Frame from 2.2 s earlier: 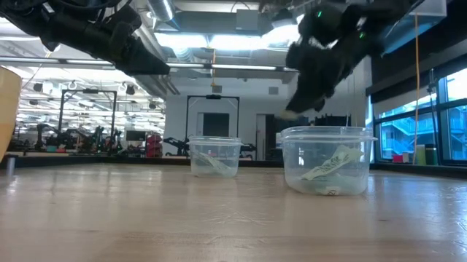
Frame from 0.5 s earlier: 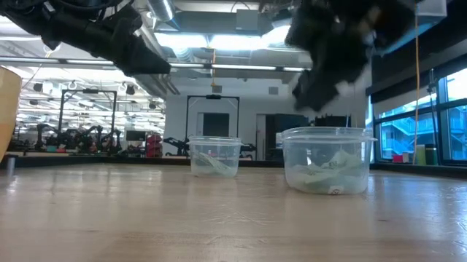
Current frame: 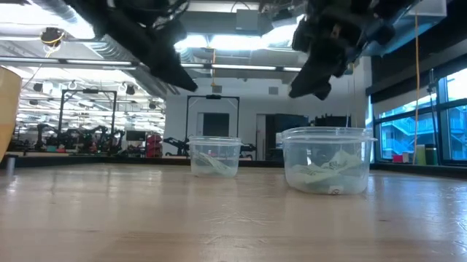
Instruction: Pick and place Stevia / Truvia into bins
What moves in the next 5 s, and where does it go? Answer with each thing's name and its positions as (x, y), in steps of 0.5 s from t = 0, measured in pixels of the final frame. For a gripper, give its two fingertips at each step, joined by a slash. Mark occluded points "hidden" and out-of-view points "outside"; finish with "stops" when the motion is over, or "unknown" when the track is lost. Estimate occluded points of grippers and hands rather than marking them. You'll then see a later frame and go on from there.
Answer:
robot's left gripper: (195, 89)/(195, 88) (210, 110)/(208, 112) (206, 141)/(203, 145) (211, 143)/(206, 149) (215, 139)/(211, 144) (215, 134)/(212, 139) (208, 131)/(206, 138) (213, 130)/(211, 137) (221, 126)/(218, 136) (221, 128)/(220, 136) (212, 141)/(207, 147)
robot's right gripper: (295, 87)/(293, 94) (280, 97)/(281, 104) (279, 108)/(279, 114) (278, 111)/(279, 116) (273, 106)/(275, 111) (273, 105)/(274, 110) (272, 103)/(273, 108) stops

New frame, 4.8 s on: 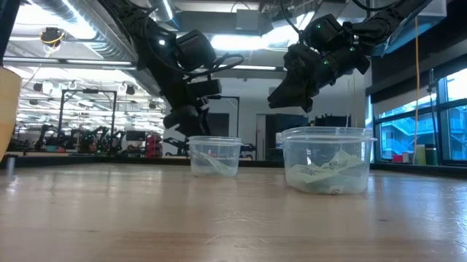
robot's left gripper: (212, 141)/(208, 147) (214, 145)/(210, 150) (213, 163)/(209, 168) (218, 160)/(217, 161) (217, 169)/(217, 170) (216, 171)/(216, 171) (216, 169)/(216, 169) (219, 133)/(219, 133) (225, 129)/(225, 130) (227, 149)/(230, 149) (220, 166)/(224, 168)

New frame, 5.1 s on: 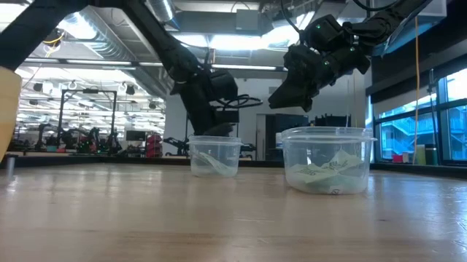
white sweetener packet: hidden hidden hidden hidden hidden hidden (215, 112) (214, 126) (213, 134) (212, 141) (210, 147)
robot's left gripper: (221, 168)/(225, 169) (216, 173)/(219, 173) (221, 170)/(222, 170) (220, 167)/(220, 167) (219, 148)/(219, 148) (219, 114)/(219, 114) (220, 110)/(220, 110) (215, 128)/(215, 128) (219, 130)/(218, 130) (213, 141)/(213, 141) (215, 145)/(215, 145)
robot's right gripper: (270, 101)/(271, 106) (270, 101)/(271, 106) (270, 101)/(271, 106) (270, 101)/(271, 106) (271, 101)/(272, 106) (274, 106)/(275, 111) (274, 106)/(275, 111) (275, 82)/(276, 89) (308, 54)/(307, 62) (332, 42)/(329, 49) (343, 26)/(339, 33)

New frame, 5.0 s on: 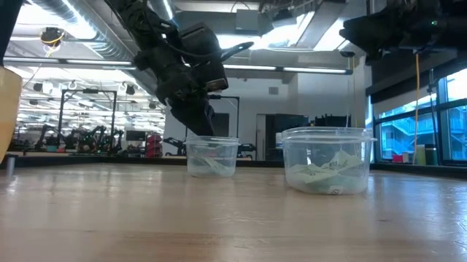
white sweetener packet: (210, 147) (208, 155) (207, 159) stops
robot's left gripper: (215, 145)/(215, 145) (215, 148)/(213, 147) (215, 105)/(214, 104) (178, 47)/(177, 45) (147, 24)/(145, 20) (128, 22)/(125, 17) (119, 29)/(117, 25) (129, 56)/(128, 52) (131, 75)/(131, 72) (130, 82)/(131, 81) (130, 82)/(131, 81)
robot's right gripper: (343, 26)/(339, 33) (350, 16)/(345, 23) (355, 16)/(349, 23) (348, 40)/(345, 46) (349, 40)/(346, 46) (363, 39)/(359, 45) (362, 44)/(360, 50) (360, 52)/(359, 57) (356, 76)/(358, 80) stops

